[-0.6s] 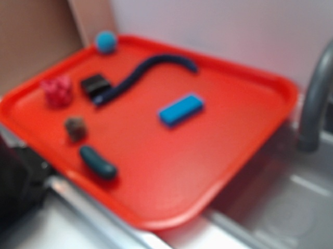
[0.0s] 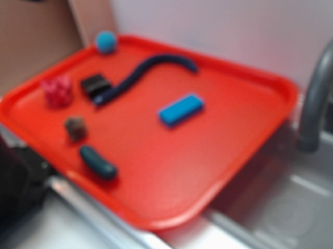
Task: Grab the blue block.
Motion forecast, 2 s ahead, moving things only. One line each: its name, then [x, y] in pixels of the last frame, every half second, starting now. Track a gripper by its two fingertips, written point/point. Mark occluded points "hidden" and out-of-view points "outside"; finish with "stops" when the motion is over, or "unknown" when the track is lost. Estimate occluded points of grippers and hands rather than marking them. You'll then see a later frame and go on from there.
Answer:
black robot gripper: outside [91, 35]/[124, 46] [108, 38]/[143, 51] [162, 68]/[191, 84] [179, 94]/[202, 112]

